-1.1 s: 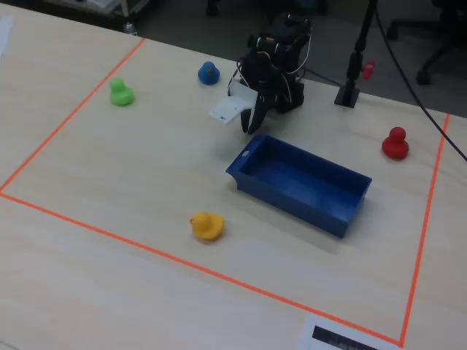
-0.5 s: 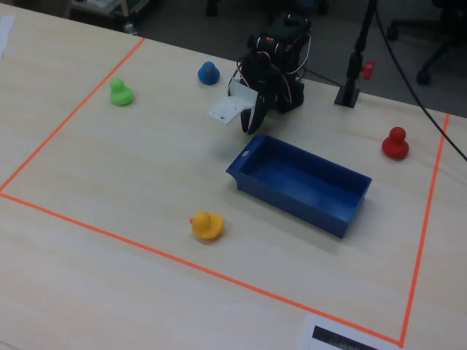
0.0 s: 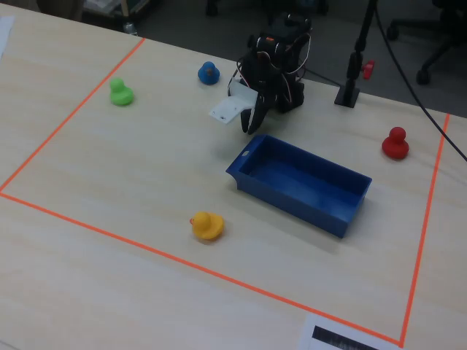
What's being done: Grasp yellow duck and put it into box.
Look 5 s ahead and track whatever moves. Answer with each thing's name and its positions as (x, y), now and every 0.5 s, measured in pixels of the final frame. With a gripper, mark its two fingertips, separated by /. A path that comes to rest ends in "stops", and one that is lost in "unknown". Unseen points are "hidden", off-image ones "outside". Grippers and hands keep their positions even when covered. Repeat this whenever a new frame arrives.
yellow rubber duck: (207, 226) (207, 226) (207, 226) (207, 226) (207, 226) (207, 226) (207, 226) (205, 202) (242, 148) (307, 135) (313, 171)
gripper: (247, 134)/(247, 134) (247, 134)/(247, 134) (247, 134)/(247, 134) (248, 134)/(248, 134) (236, 122)/(255, 133) (206, 179)/(231, 196) (188, 213)/(209, 232) (202, 223)/(206, 227) (244, 122)/(247, 123) (316, 141)/(319, 142) (308, 166)/(324, 174)

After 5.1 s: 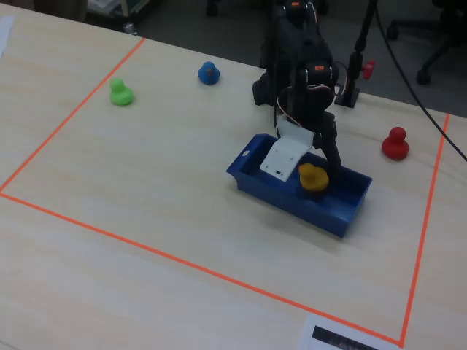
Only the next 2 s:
gripper: (304, 166)/(332, 179) (248, 102)/(257, 104) (240, 113)/(240, 113) (241, 131)/(241, 131) (243, 132)/(243, 132)

